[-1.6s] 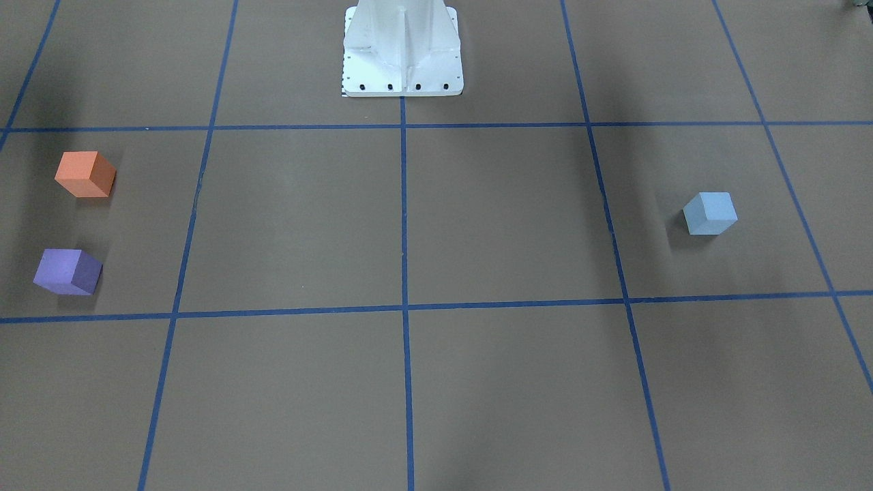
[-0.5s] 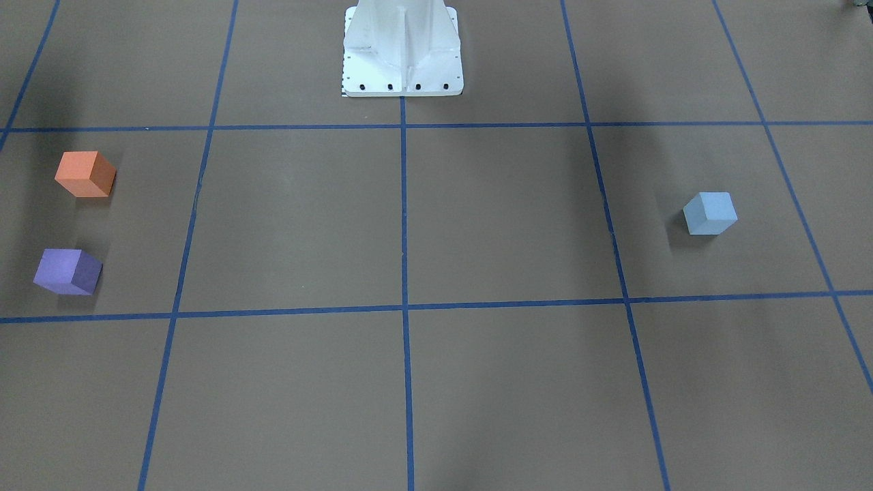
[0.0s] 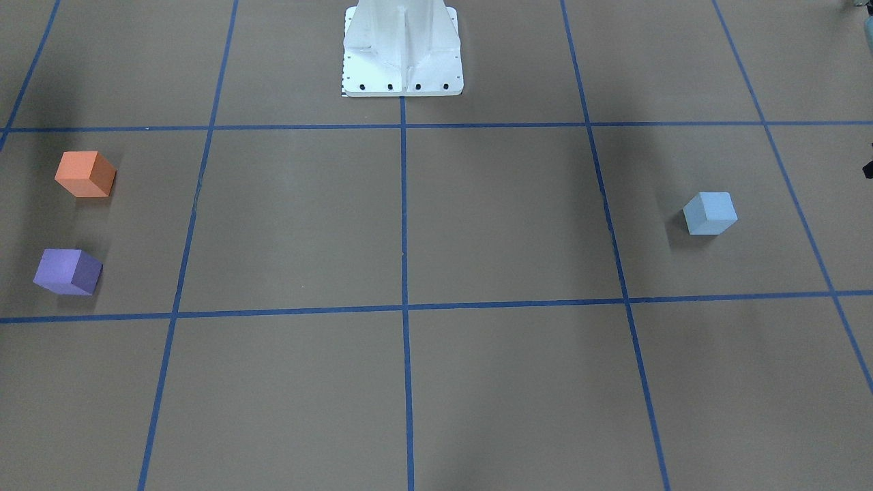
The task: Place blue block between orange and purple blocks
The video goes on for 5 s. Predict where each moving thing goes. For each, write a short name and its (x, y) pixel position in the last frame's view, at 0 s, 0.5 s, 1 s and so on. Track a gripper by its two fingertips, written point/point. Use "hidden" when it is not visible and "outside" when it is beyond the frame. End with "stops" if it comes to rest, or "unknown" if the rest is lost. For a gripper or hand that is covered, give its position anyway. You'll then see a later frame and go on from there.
light blue block: (709, 213) (709, 213) (709, 213) (679, 214) (626, 217) (570, 219) (502, 218) (434, 216) (396, 215) stops
robot's left gripper: outside/(821, 186) (769, 208)/(723, 204) (740, 213)/(696, 212) (724, 216)/(693, 215) (690, 225)/(662, 223) (572, 211)/(541, 211) (454, 196)/(428, 198) (412, 207)/(384, 209) (420, 204)/(371, 204) (524, 199)/(471, 193) (706, 215)/(649, 204)
robot's right gripper: outside outside outside outside outside outside outside outside outside (29, 173)/outside (234, 179)/(181, 185)

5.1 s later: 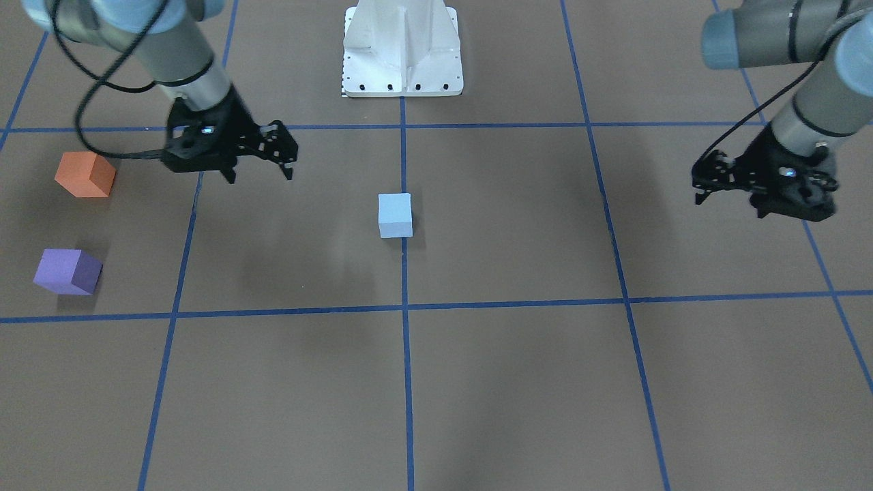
light blue block: (396, 215) (396, 215) (395, 216) (392, 217) (375, 220) (309, 231) (216, 237) (137, 239) (107, 232) (77, 224) (73, 221)
robot's left gripper: (757, 215)/(698, 202) outside/(863, 187) outside outside outside outside outside stops
robot's right gripper: (285, 178)/(232, 182) (392, 192)/(342, 192) (417, 207)/(369, 208) (412, 216)/(366, 218) (402, 220)/(374, 222) (337, 228)/(306, 230) (197, 236)/(162, 239) (93, 222)/(59, 224) (74, 215)/(43, 214) (87, 219)/(57, 219) (95, 212)/(45, 215)

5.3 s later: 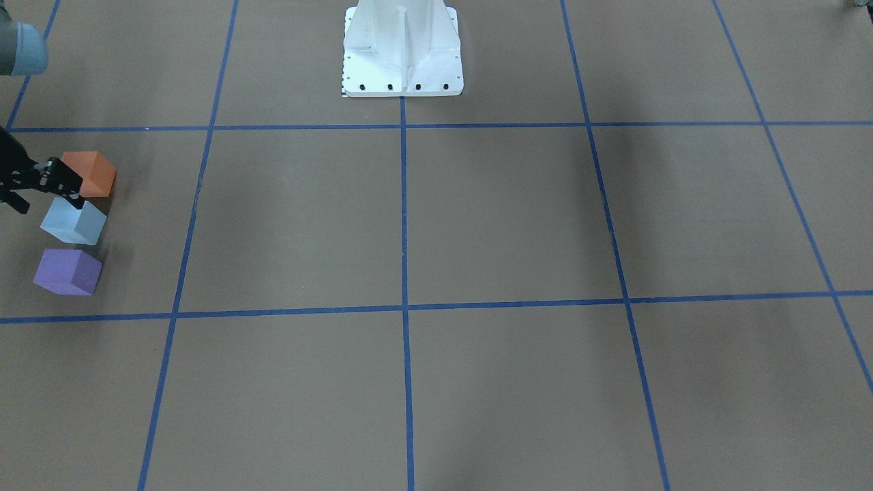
robot's right gripper: (66, 204)/(14, 209) outside outside outside outside outside outside outside stops

